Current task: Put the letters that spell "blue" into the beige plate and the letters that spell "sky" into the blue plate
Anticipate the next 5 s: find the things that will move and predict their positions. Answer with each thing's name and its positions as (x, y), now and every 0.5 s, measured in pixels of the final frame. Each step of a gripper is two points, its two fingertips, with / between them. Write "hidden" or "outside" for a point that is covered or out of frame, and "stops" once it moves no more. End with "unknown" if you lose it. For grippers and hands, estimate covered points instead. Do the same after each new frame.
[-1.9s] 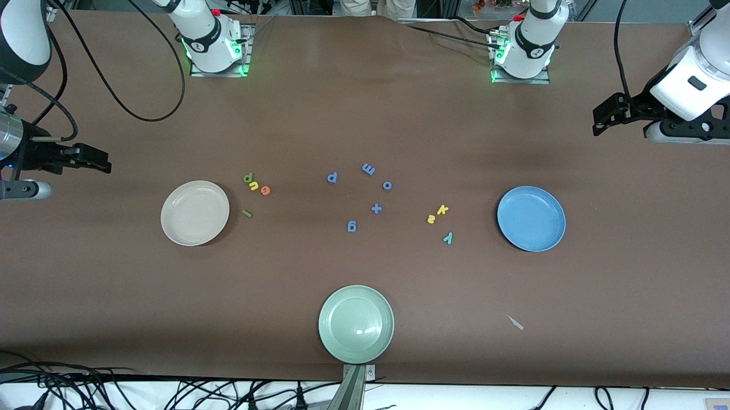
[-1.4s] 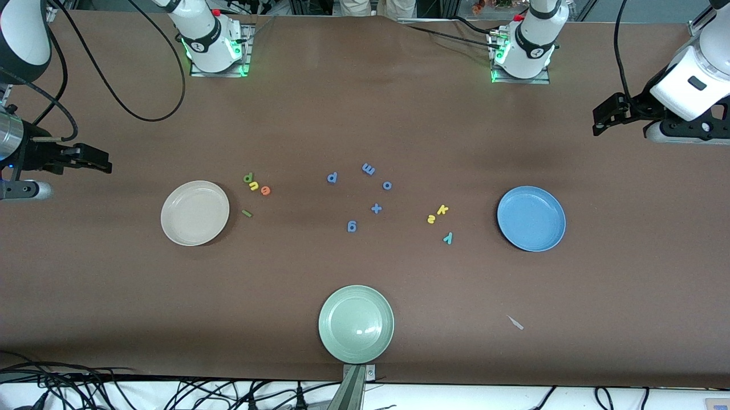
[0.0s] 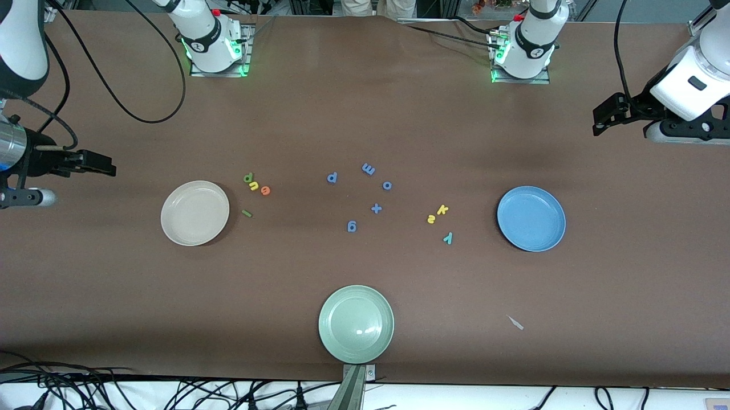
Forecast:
robot's left gripper: (596, 131)/(642, 133) (596, 131)/(642, 133) (596, 131)/(642, 133) (592, 131)/(638, 133) (548, 149)/(589, 154) (486, 184)/(519, 192) (445, 219)/(474, 228) (435, 229)/(462, 239) (441, 234)/(457, 240) (446, 234)/(454, 237) (496, 215)/(505, 218)
robot's right gripper: (72, 173)/(113, 172) (86, 180)/(125, 174) (139, 191)/(176, 186) (172, 201)/(208, 201) (202, 198)/(233, 203) (226, 187)/(254, 192) (232, 175)/(258, 180) (232, 168)/(258, 173) (231, 172)/(258, 173) (237, 176)/(258, 176) (243, 177)/(253, 178)

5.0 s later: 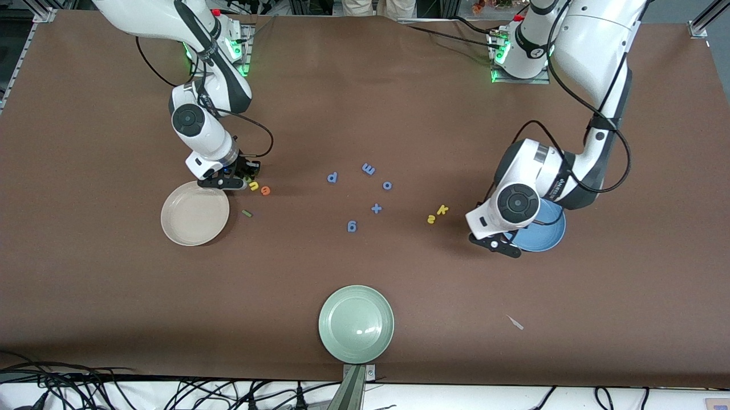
green letter b: (248, 178) (237, 183) (199, 193) hidden hidden hidden hidden hidden hidden hidden hidden
yellow letter k: (443, 210) (443, 210) hidden hidden hidden hidden hidden hidden hidden (524, 210) (524, 210)
robot's left gripper: (495, 215)/(504, 218) (508, 212)/(529, 218) (447, 202)/(478, 209) (426, 201)/(454, 213) (432, 202)/(456, 215) (440, 208)/(447, 212) (464, 205)/(471, 208) (518, 202)/(528, 207) (469, 196)/(499, 209) (428, 211)/(456, 223) (420, 213)/(446, 222)
robot's right gripper: (243, 177)/(253, 178) (235, 181)/(243, 181) (193, 191)/(202, 190) (174, 205)/(193, 203) (207, 216)/(225, 218) (233, 217)/(250, 220) (239, 216)/(256, 220) (239, 213)/(256, 217) stops

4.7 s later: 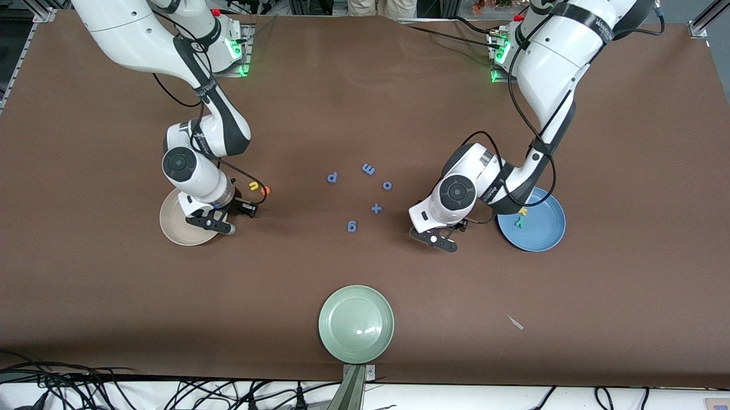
robot's left gripper: (424, 214)/(452, 224) (422, 214)/(442, 222) (436, 215)/(443, 217) (502, 202)/(510, 204) (515, 199)/(535, 206) (522, 194)/(560, 204) (575, 165)/(623, 172) (599, 148)/(648, 151) (596, 134)/(642, 135) (607, 141)/(654, 142) (603, 140)/(649, 142)
robot's right gripper: (240, 212)/(252, 216) (236, 213)/(251, 217) (237, 212)/(253, 216) (238, 213)/(253, 217) (240, 214)/(251, 217) (240, 214)/(251, 217) (233, 213)/(244, 216) (206, 214)/(218, 216) (205, 208)/(225, 213) (236, 197)/(255, 206) (245, 186)/(262, 195)

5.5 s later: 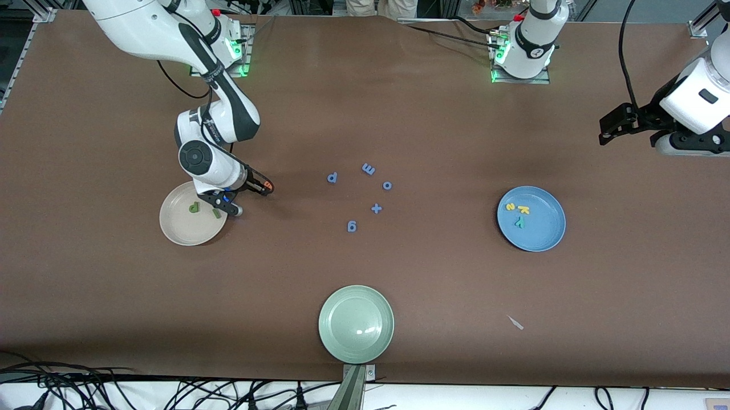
robot's right gripper: (247, 182)/(264, 191) (250, 183)/(261, 188) (250, 185)/(259, 190) (249, 185)/(262, 192) (253, 187)/(260, 191) (220, 187)/(227, 190) (198, 188)/(208, 191) (219, 182)/(238, 190) (253, 181)/(270, 190) (257, 179)/(274, 187) (262, 179)/(274, 185)

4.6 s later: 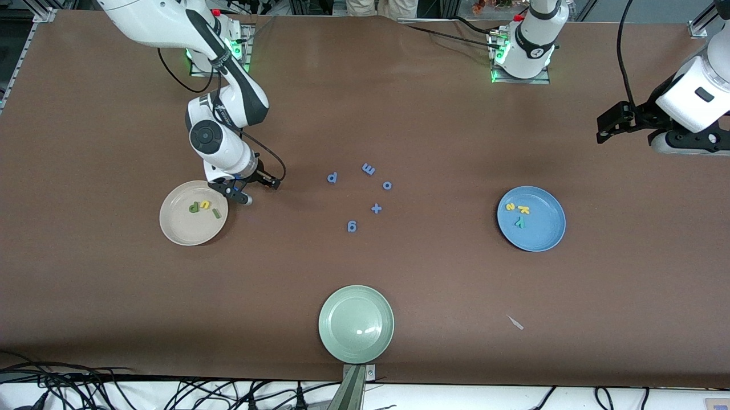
orange letter e: hidden (267, 183) (267, 183) hidden (210, 198) (212, 201) stops
robot's right gripper: (259, 178)/(275, 187) (262, 179)/(273, 185) (264, 180)/(273, 185) (255, 182)/(262, 185) (207, 196)/(215, 199) (186, 199)/(206, 206) (142, 202)/(174, 214) (105, 219)/(142, 229) (109, 207)/(146, 216) (122, 201)/(157, 208) (107, 168)/(145, 174)

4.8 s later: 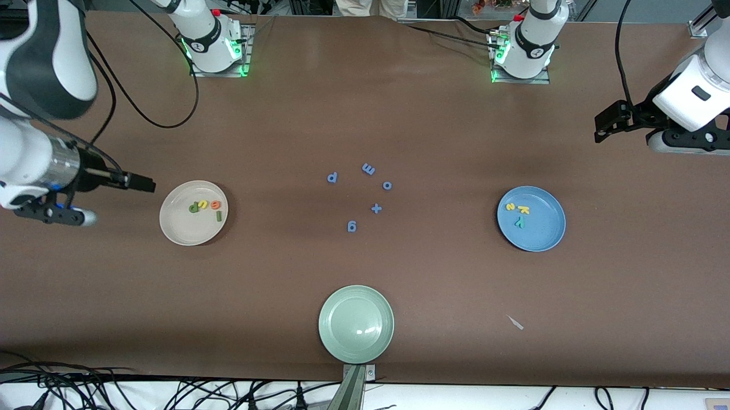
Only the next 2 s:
robot's right gripper: (116, 182)/(153, 188) (101, 161)/(140, 166) (60, 131)/(104, 134) (76, 133)/(120, 135) (83, 134)/(128, 135)

